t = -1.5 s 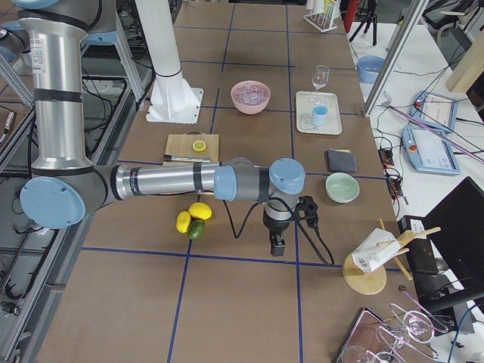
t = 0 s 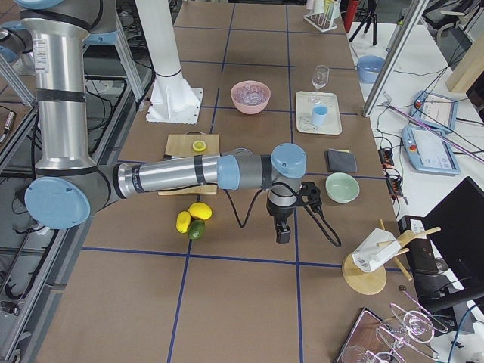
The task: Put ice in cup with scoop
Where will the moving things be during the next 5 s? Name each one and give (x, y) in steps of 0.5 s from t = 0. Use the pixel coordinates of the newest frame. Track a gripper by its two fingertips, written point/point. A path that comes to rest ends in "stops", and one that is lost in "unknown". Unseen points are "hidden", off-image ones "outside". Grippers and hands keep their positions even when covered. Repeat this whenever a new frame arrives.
robot's left gripper: outside outside (305, 1)/(295, 7) (297, 34)/(283, 38) (280, 61)/(264, 62) (267, 81)/(251, 81) (262, 88)/(246, 87) (259, 91)/(243, 90) stops
robot's right gripper: (273, 216)/(279, 241) (275, 213)/(282, 237) (283, 202)/(291, 226) (284, 194)/(293, 217) (280, 184)/(289, 206) (272, 168)/(279, 189) (264, 159)/(268, 179) (258, 153)/(260, 171) (248, 156)/(247, 174) (239, 158)/(236, 175) (233, 162)/(231, 176)

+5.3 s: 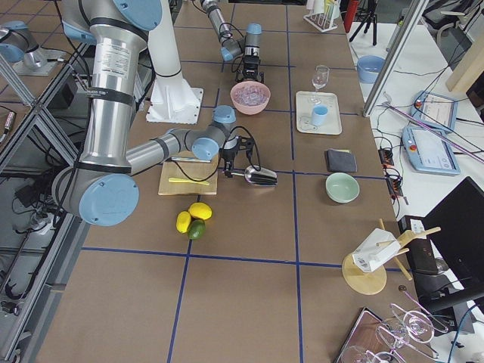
metal scoop: (256, 175) (256, 175) (257, 167) (258, 157) (258, 147) (251, 131) (244, 115) (237, 100) (236, 96) stops
robot's right gripper: (231, 168)/(230, 177) (231, 172)/(231, 178) (231, 173)/(231, 176) (233, 168)/(233, 172) (238, 158)/(241, 161) (239, 140)/(242, 143) (229, 118)/(233, 120) (225, 103)/(229, 104) (224, 96)/(228, 97) (222, 91)/(226, 92) (222, 91)/(226, 92)

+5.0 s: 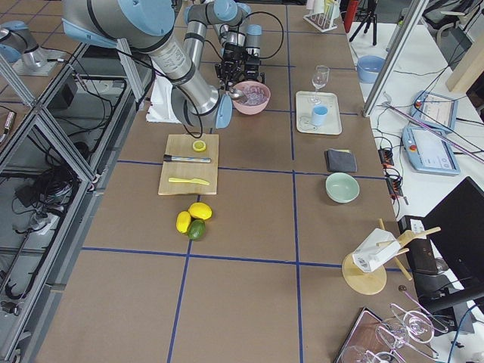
metal scoop: (235, 94) (238, 95) (240, 95) (242, 96) (243, 97) (245, 98) (245, 99) (246, 100) (246, 100) (247, 99) (247, 95)
robot's right gripper: (222, 91)/(226, 92) (225, 92)/(229, 93) (228, 94)/(232, 95) (230, 99)/(234, 99) (232, 101)/(236, 102) (233, 105)/(236, 106) (233, 109)/(237, 110) (235, 112)/(238, 113) (235, 111)/(238, 112) (235, 111)/(239, 112) (233, 107)/(237, 108)

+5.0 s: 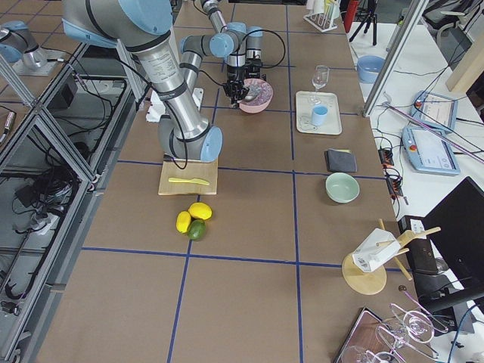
metal scoop: (247, 95) (250, 93) (263, 91) (278, 90) (293, 89) (300, 95) (305, 103) stops
robot's right gripper: (233, 107)/(237, 108) (236, 104)/(240, 105) (240, 102)/(243, 103) (248, 100)/(252, 102) (270, 95)/(273, 97) (287, 107)/(290, 109) (290, 116)/(294, 118) (291, 112)/(294, 114) (291, 106)/(294, 107) stops

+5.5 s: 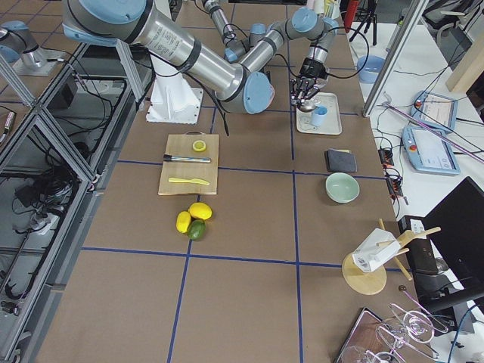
metal scoop: (306, 105) (310, 102) (314, 100) (310, 105) (305, 113) (299, 121) (284, 138) (270, 154) (261, 164) (259, 168) (257, 171)
robot's right gripper: (293, 107)/(297, 109) (295, 106)/(299, 108) (297, 102)/(302, 104) (299, 99)/(302, 101) (289, 111)/(291, 114) (271, 123)/(272, 127) (253, 136)/(254, 139) (240, 154)/(240, 158) (231, 169)/(230, 173) (228, 171)/(228, 175) (234, 163)/(233, 175)

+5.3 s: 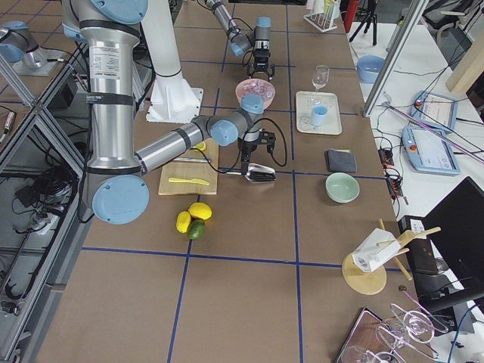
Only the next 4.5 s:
robot's left gripper: (269, 85)/(254, 85) (270, 84)/(254, 84) (275, 80)/(260, 81) (291, 66)/(276, 69) (303, 33)/(290, 38) (306, 0)/(298, 7) outside outside stops
robot's right gripper: (245, 159)/(244, 174) (264, 169)/(269, 187) (252, 202)/(259, 225) (230, 225)/(234, 251) (227, 229)/(230, 256) (229, 229)/(231, 255) (229, 230)/(230, 257) (230, 230)/(231, 258) (230, 233)/(231, 260) (234, 231)/(235, 258)

